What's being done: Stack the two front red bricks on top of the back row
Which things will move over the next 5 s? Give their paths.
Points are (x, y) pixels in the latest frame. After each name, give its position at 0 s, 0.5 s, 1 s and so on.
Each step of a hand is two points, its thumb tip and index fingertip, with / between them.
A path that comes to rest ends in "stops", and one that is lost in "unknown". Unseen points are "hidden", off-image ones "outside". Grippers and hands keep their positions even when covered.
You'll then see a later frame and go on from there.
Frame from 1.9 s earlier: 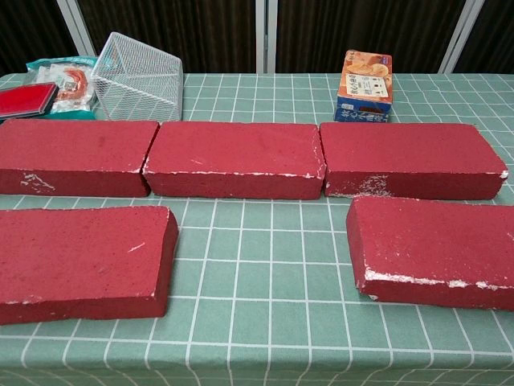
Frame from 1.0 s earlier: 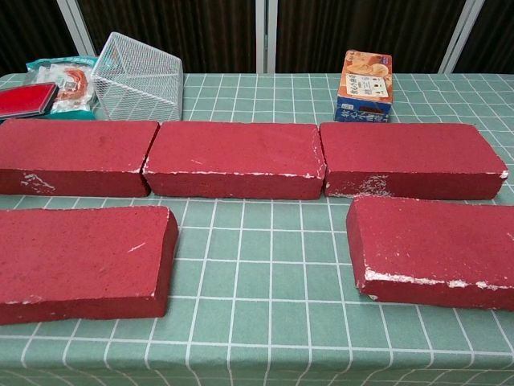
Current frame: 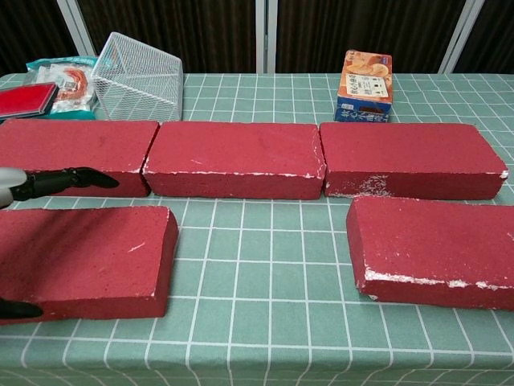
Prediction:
red brick with small scratch: (58, 264) (58, 264) (58, 264) (59, 251) (64, 198) (109, 126) (129, 128) (132, 131) (134, 131) stops
left robot hand: (42, 312)/(119, 184) (50, 315)/(124, 196) (55, 317)/(127, 203) (57, 301)/(129, 186) (55, 252)/(134, 129) (121, 158)/(180, 70) (141, 154)/(193, 81) (143, 157)/(196, 86) stops

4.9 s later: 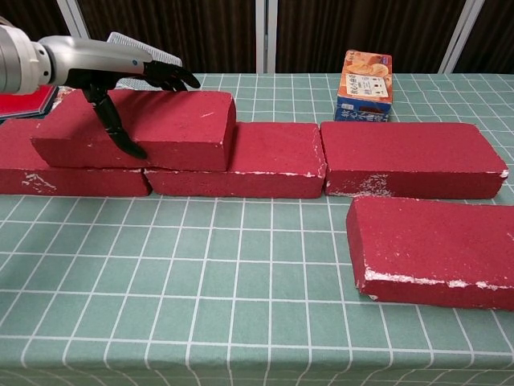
left robot hand: (146, 156)/(200, 86) (147, 157)/(199, 87) (147, 158)/(198, 89) (147, 159)/(197, 91) (146, 157)/(197, 88) (129, 142)/(184, 66) outside outside outside outside outside
right robot hand: outside outside outside outside outside outside outside outside (512, 286)/(478, 170) (512, 303)/(447, 186) (510, 294)/(442, 178)

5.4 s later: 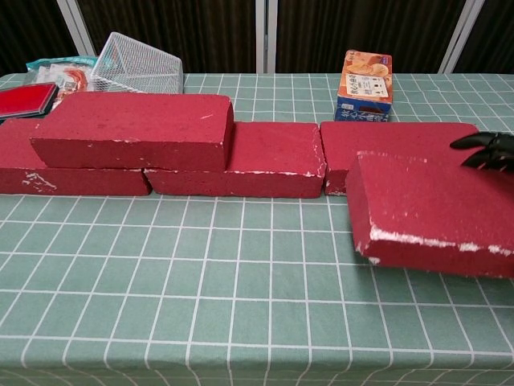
red brick with small scratch: (135, 131) (135, 131) (135, 131) (135, 131) (132, 132) (131, 132) (131, 132) (126, 133) stops
red brick with chipped white edge: (471, 217) (422, 96) (348, 105) (332, 120) (326, 124) (329, 125) (326, 128) (319, 130) (319, 130) (321, 129) (317, 132)
right robot hand: (512, 265)/(451, 146) (464, 134)/(404, 23) (374, 129)/(320, 47) (355, 144)/(306, 67) (349, 147)/(301, 72) (351, 149)/(305, 72) (347, 153)/(302, 77) (340, 154)/(295, 79) (340, 154)/(296, 78) (341, 154)/(300, 76) (337, 158)/(297, 80)

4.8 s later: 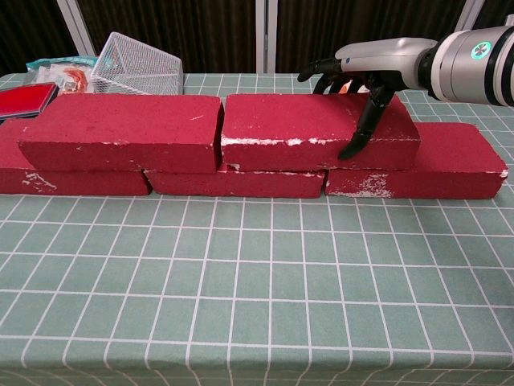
left robot hand: outside outside outside outside outside outside (35, 171)/(71, 69) (107, 165)/(136, 65) (155, 156)/(177, 58) (161, 152)/(180, 55) (157, 150)/(172, 57)
right robot hand: (338, 158)/(298, 80) (334, 158)/(295, 80) (331, 160)/(292, 83) (328, 162)/(290, 86) (327, 156)/(288, 76) (354, 124)/(318, 34) (402, 102)/(365, 6) outside outside outside outside

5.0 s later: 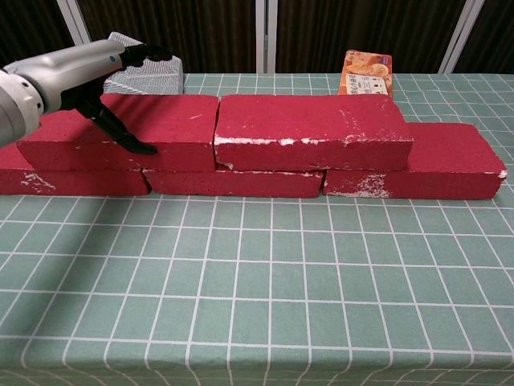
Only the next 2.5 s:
left robot hand: (157, 150)/(172, 57) (150, 152)/(167, 57) (109, 157)/(127, 63) (88, 158)/(104, 67) (90, 155)/(107, 63) (31, 160)/(39, 48)

